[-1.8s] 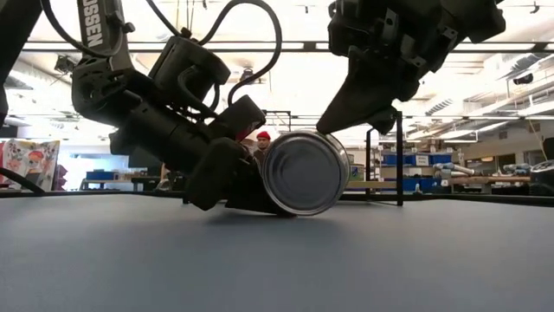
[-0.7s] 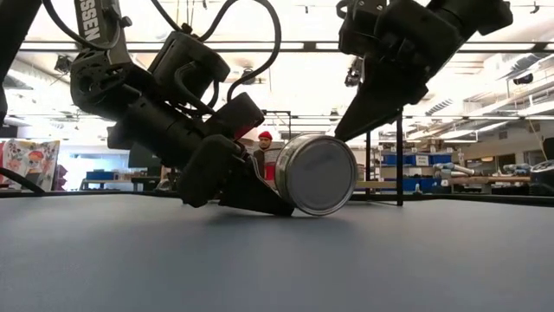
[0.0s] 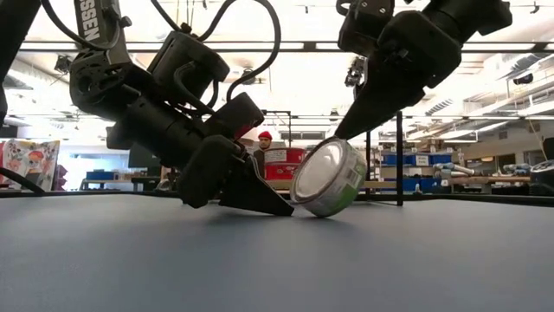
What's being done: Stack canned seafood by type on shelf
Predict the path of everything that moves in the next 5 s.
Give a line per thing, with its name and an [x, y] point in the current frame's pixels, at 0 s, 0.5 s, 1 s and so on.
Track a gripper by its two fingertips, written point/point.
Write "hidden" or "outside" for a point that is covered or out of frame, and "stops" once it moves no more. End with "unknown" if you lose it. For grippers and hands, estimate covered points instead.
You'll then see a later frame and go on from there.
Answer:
green-labeled seafood can: [328, 177] [329, 176] [325, 176] [324, 176] [323, 176] [323, 176] [324, 172] [327, 143] [329, 120] [328, 103] [350, 82]
robot's left gripper: [281, 232]/[281, 232] [282, 228]/[282, 228] [290, 215]/[290, 215] [289, 215]/[289, 215] [288, 216]/[288, 216] [287, 218]/[287, 218] [286, 219]/[286, 219] [268, 193]/[268, 194] stops
robot's right gripper: [340, 136]/[336, 142] [336, 125]/[330, 135] [351, 111]/[336, 124] [355, 132]/[350, 143] [350, 126]/[346, 140] [337, 147]/[334, 155] [335, 147]/[333, 152] [326, 93]/[329, 103] [333, 104]/[340, 112] [333, 86]/[340, 96] [361, 65]/[368, 78]

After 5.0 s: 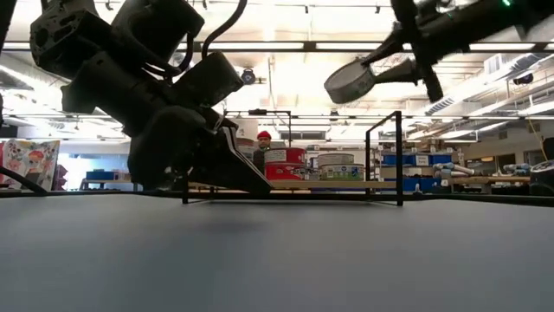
green-labeled seafood can: [350, 82] [353, 102] [350, 129] [350, 141] [345, 147] [344, 148] [338, 152] [338, 151] [338, 150] [339, 157] [339, 157]
robot's left gripper: [268, 190]/[268, 190] [268, 189]/[268, 189] [269, 186]/[269, 186] [271, 168]/[271, 168] [270, 167]/[270, 167] [270, 167]/[270, 167] [268, 169]/[268, 169] [266, 173]/[266, 173] [265, 174]/[265, 175] [265, 175]/[265, 175] [277, 154]/[277, 154]
robot's right gripper: [361, 65]/[368, 78] [373, 85]/[378, 101] [361, 116]/[364, 132] [360, 131]/[363, 145] [355, 129]/[359, 150] [354, 131]/[358, 151] [344, 138]/[350, 158] [340, 135]/[347, 156] [339, 129]/[350, 148] [334, 126]/[347, 142] [325, 95]/[328, 101]

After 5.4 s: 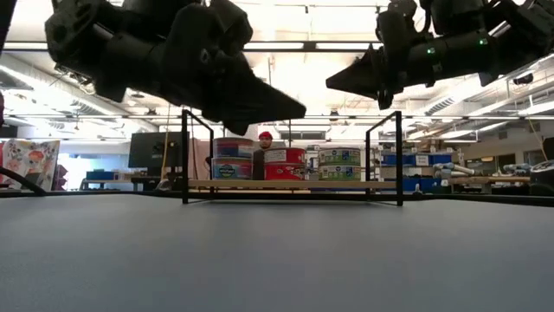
robot's left gripper: [302, 113]/[302, 113] [303, 76]/[303, 76] [299, 38]/[299, 38] [287, 44]/[287, 44] [243, 50]/[243, 49] [197, 56]/[197, 56] [185, 52]/[185, 52] [184, 55]/[184, 54] [182, 68]/[182, 68] [178, 72]/[178, 72] [168, 86]/[168, 86]
robot's right gripper: [325, 83]/[325, 84] [329, 86]/[329, 87] [339, 78]/[339, 78] [352, 74]/[352, 75] [383, 82]/[382, 82] [402, 92]/[402, 92] [407, 87]/[407, 87] [407, 85]/[406, 85] [408, 87]/[408, 87] [420, 88]/[420, 88] [436, 97]/[436, 97]

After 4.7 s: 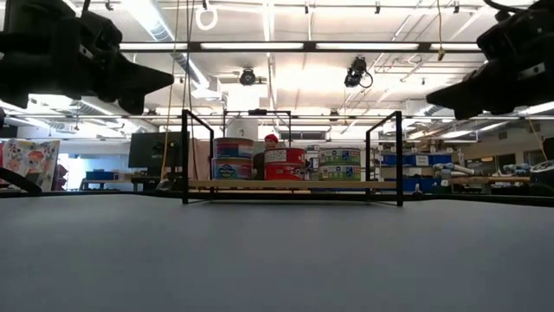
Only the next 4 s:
robot's left gripper: [173, 78]/[173, 78] [162, 83]/[162, 83] [147, 83]/[147, 83] [149, 84]/[149, 84] [149, 86]/[149, 85] [150, 86]/[150, 86] [150, 71]/[150, 71] stops
robot's right gripper: [427, 99]/[427, 99] [440, 91]/[440, 91] [446, 72]/[446, 72] [438, 78]/[438, 78] [434, 77]/[434, 77] [430, 84]/[430, 84] stops

